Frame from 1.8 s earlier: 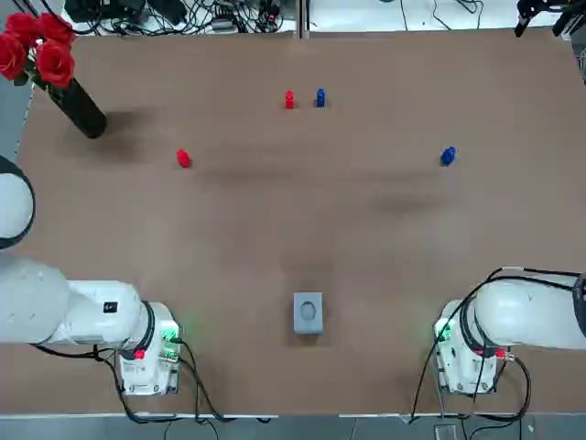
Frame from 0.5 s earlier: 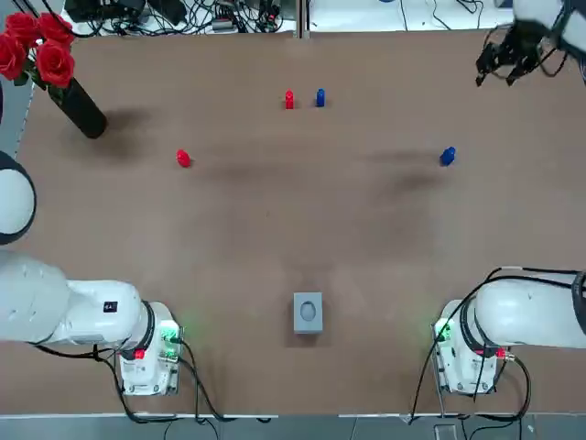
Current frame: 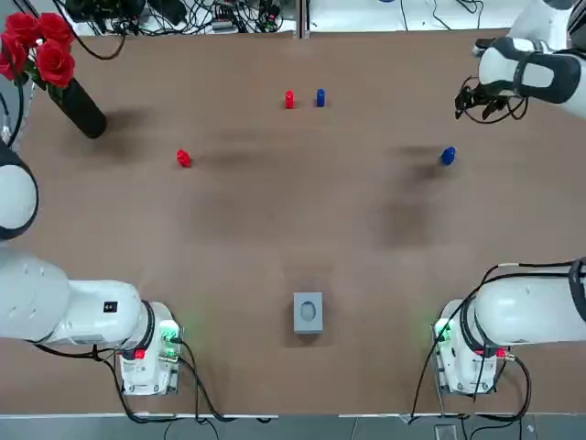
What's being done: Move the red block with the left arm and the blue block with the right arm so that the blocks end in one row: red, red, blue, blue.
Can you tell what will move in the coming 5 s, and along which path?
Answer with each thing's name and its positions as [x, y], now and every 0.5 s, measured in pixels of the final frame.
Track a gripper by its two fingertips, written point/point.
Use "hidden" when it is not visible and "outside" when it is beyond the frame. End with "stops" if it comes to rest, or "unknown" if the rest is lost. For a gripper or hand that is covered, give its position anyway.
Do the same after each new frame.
blue block: [448, 156] [448, 156] [448, 156] [448, 156] [448, 156] [448, 156] [448, 156] [448, 156] [446, 153] [438, 145] [428, 137]
left gripper: [99, 34]/[130, 34] [126, 66]/[156, 68] [140, 85]/[166, 87] [147, 96]/[172, 97] [155, 106]/[179, 107] [162, 124]/[185, 125] [166, 142]/[189, 143] [167, 147]/[189, 148] [167, 151]/[189, 151] [171, 154]/[187, 154] [175, 158]/[186, 157]
right gripper: [457, 118]/[483, 118] [446, 137]/[470, 137] [445, 146]/[464, 147] [445, 151]/[461, 152] [446, 151]/[459, 154] [446, 152]/[458, 154] [446, 152]/[456, 154] [446, 151]/[455, 154] [444, 148]/[453, 151] [436, 140]/[444, 143] [426, 131]/[433, 135]

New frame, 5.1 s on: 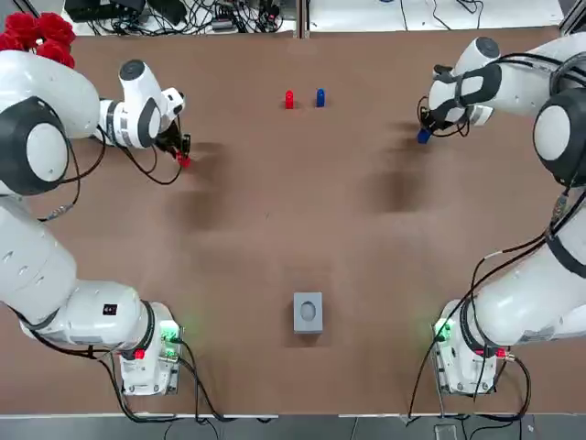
red block: [183, 159] [183, 156] [192, 147] [206, 138] [222, 129] [237, 121] [253, 112] [255, 107] [258, 102] stops
blue block: [424, 135] [411, 128] [402, 123] [393, 117] [383, 113] [374, 110] [364, 107] [359, 104] [354, 101] stops
left gripper: [175, 158]/[186, 157] [178, 155]/[186, 153] [187, 146]/[194, 144] [202, 137]/[210, 135] [217, 127]/[225, 126] [233, 118]/[241, 116] [248, 109]/[256, 107] [251, 104]/[259, 102] [254, 99]/[262, 97] [251, 96]/[266, 94] [248, 93]/[268, 93]
right gripper: [422, 129]/[429, 133] [409, 122]/[417, 126] [400, 117]/[407, 121] [390, 111]/[398, 114] [381, 106]/[389, 109] [371, 104]/[379, 106] [362, 101]/[370, 104] [356, 98]/[364, 101] [351, 95]/[359, 98] [347, 93]/[358, 98] [345, 87]/[361, 95]

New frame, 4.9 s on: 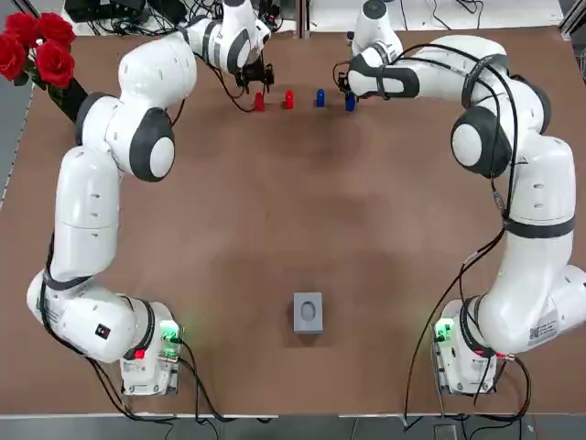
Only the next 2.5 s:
right gripper: [343, 92]/[358, 99] [354, 71]/[373, 78] [364, 50]/[389, 57] [426, 22]/[458, 28] [485, 13]/[521, 17] [512, 19]/[548, 20]

